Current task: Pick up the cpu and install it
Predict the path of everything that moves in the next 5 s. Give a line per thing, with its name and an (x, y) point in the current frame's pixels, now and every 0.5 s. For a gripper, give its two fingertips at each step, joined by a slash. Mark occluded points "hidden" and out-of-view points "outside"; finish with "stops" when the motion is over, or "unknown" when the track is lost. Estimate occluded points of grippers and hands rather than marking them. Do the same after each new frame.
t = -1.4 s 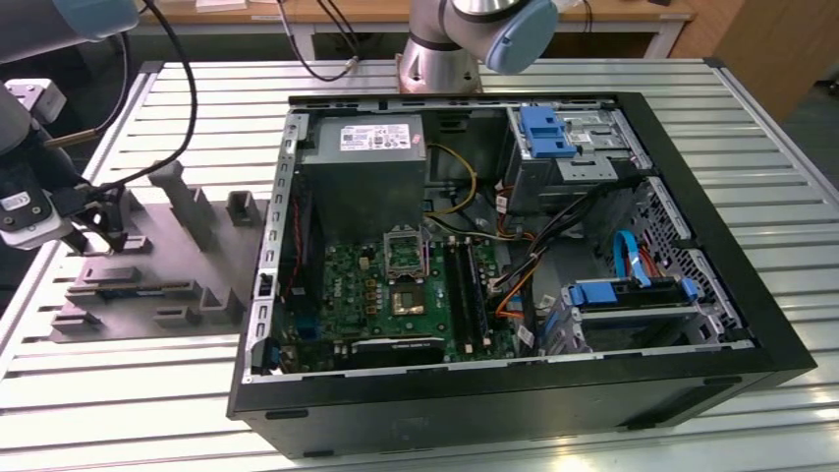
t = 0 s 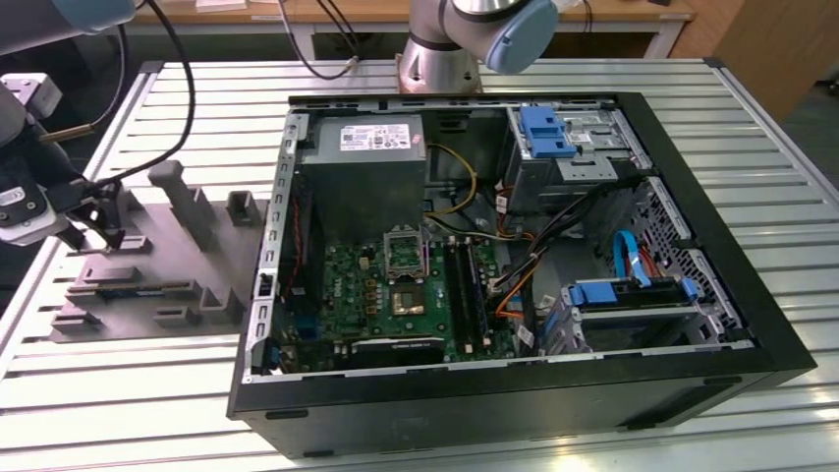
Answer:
small square CPU chip: (96, 249) (94, 247) (91, 246) (89, 244) (87, 242) (86, 241) (84, 240) (82, 238) stops
gripper: (121, 253)/(88, 255) (120, 252)/(87, 254) (118, 250)/(85, 253) (116, 249)/(83, 251) (115, 247)/(81, 249) (113, 245)/(79, 247) (112, 244)/(78, 246) (111, 242)/(77, 245) stops

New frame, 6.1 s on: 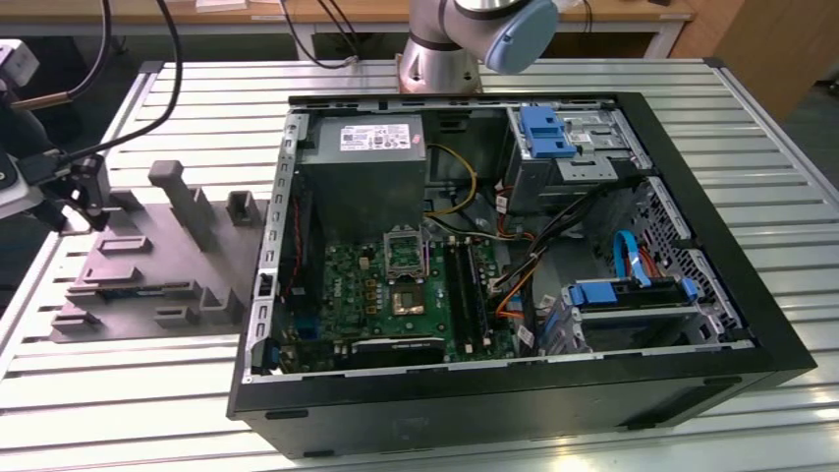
small square CPU chip: (75, 232) (74, 231) (73, 230) (70, 229) (69, 227) (68, 226) (67, 224) stops
gripper: (104, 236)/(70, 238) (104, 235)/(69, 237) (102, 234)/(68, 236) (101, 232)/(66, 234) (100, 231)/(64, 233) (98, 229)/(63, 231) (97, 228)/(62, 230) stops

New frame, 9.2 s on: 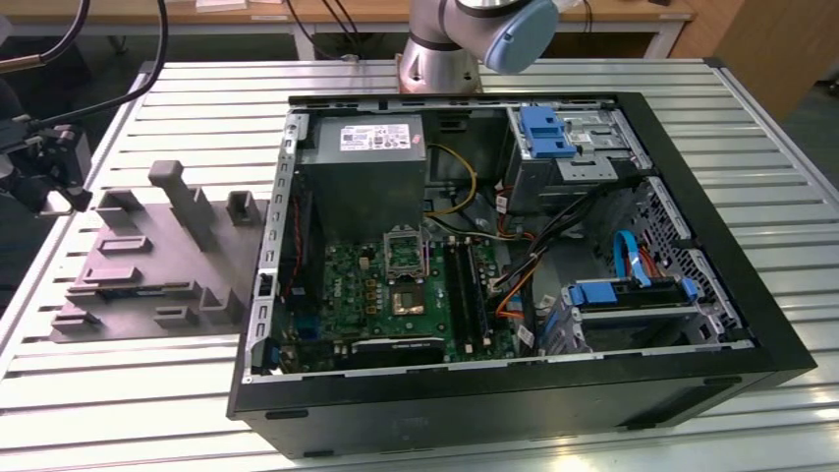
small square CPU chip: (55, 212) (53, 212) (51, 210) (49, 208) (47, 206) (45, 204) (43, 203) (42, 202) stops
gripper: (86, 217)/(49, 219) (86, 216)/(49, 218) (84, 214)/(47, 216) (81, 211)/(44, 214) (79, 209)/(42, 211) (77, 207)/(40, 210) (76, 205)/(38, 208) (74, 204)/(36, 206) stops

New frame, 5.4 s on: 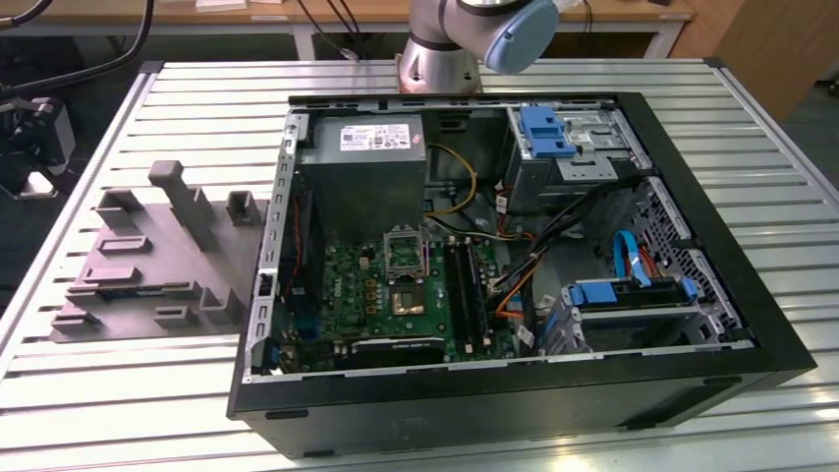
small square CPU chip: (37, 195) (36, 194) (33, 191) (30, 187) (25, 182) (21, 177) (16, 172) (11, 167) (7, 162) (2, 156) (8, 154)
gripper: (69, 198)/(30, 201) (68, 197)/(29, 199) (66, 195)/(27, 197) (63, 192)/(24, 195) (61, 190)/(21, 192) (57, 185)/(17, 188) (52, 180)/(11, 182) (45, 173)/(4, 175) (39, 166)/outside (33, 160)/outside (32, 158)/outside

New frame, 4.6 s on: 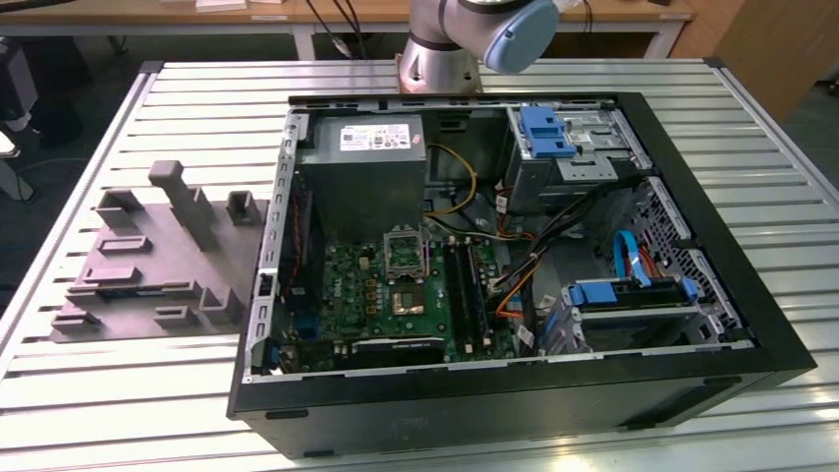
small square CPU chip: (1, 155) (10, 154) (19, 153) (28, 153) (37, 152) (40, 152) (46, 152) (54, 151) stops
gripper: (32, 159)/outside (35, 157)/outside (44, 157)/(1, 159) (69, 155)/(27, 158) (72, 155)/(29, 157) (75, 155)/(32, 157) (76, 155)/(34, 157) (86, 154)/(44, 157) stops

